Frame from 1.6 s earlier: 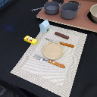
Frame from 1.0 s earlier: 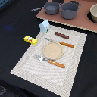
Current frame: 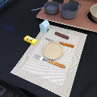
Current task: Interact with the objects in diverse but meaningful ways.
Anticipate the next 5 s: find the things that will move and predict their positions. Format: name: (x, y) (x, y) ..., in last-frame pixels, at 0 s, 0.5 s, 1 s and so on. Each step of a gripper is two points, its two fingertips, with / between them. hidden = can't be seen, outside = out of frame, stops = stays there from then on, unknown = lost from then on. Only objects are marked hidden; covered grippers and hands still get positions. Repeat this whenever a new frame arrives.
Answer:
red tomato: (71, 0) (70, 2) (70, 3) (70, 6) (69, 10) (70, 11) (70, 11) (70, 11) (70, 11) hidden hidden
gripper: outside (75, 2)/outside (74, 4)/(70, 1) (74, 5)/(70, 1) (76, 5)/outside (78, 4)/outside outside (80, 4)/outside (75, 15)/(76, 6) (69, 24)/(73, 15) (65, 32)/(71, 24)

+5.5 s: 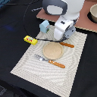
brown sausage: hidden hidden hidden hidden (66, 27) (65, 22) (65, 13) (62, 6) (56, 1) (52, 0) hidden
gripper: (62, 38)/(69, 31) (62, 38)/(68, 32) (64, 36)/(66, 34) (67, 33)/(68, 32) (68, 27)/(70, 25) (67, 22)/(69, 21) (67, 15)/(69, 13) (64, 5)/(66, 4) (57, 1)/outside outside outside

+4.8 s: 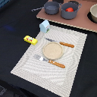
brown sausage: hidden hidden hidden (49, 0) (49, 1) (49, 1) (50, 1) (52, 2) (53, 5) (51, 8) (50, 8)
gripper: outside outside outside outside (48, 2)/(49, 1) (49, 2)/(51, 0) (50, 2)/(51, 1) (52, 2)/(54, 1) (55, 3)/(57, 2) (51, 4)/(58, 1) outside

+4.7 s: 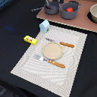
light blue milk carton: (45, 27) (45, 27) (45, 27) (45, 27) (45, 27) (45, 27) (45, 27) (45, 27) (45, 27) (45, 26) (44, 24)
gripper: (49, 3)/outside outside outside (44, 7)/(51, 1) (45, 14)/(53, 7) (46, 19)/(53, 11) (45, 23)/(52, 16) (45, 27)/(51, 20) (45, 29)/(49, 23) (46, 28)/(49, 23) (44, 25)/(48, 21)

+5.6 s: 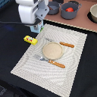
light blue milk carton: (37, 25) (32, 37) (35, 47) (37, 54) hidden hidden hidden (41, 68) stops
gripper: (36, 26)/(40, 21) (31, 37)/(35, 30) (33, 47)/(38, 40) (35, 59)/(41, 51) (38, 70)/(44, 62) (38, 74)/(45, 61) (40, 74)/(48, 60) (40, 69)/(48, 55) (39, 61)/(47, 48) (39, 53)/(47, 40) (37, 44)/(44, 33)

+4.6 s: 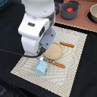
yellow butter block: hidden hidden (31, 40) (31, 40) (31, 40) (31, 40) (31, 40) (31, 40) (31, 40) (35, 40) (40, 40)
gripper: (39, 51)/(46, 38) (36, 43)/(43, 31) (34, 38)/(40, 28) (33, 38)/(38, 29) (30, 40)/(35, 31) (28, 41)/(36, 33) (28, 42)/(37, 35) (28, 43)/(36, 36) (29, 42)/(33, 39) (30, 42)/(33, 39) (36, 41)/(41, 39)

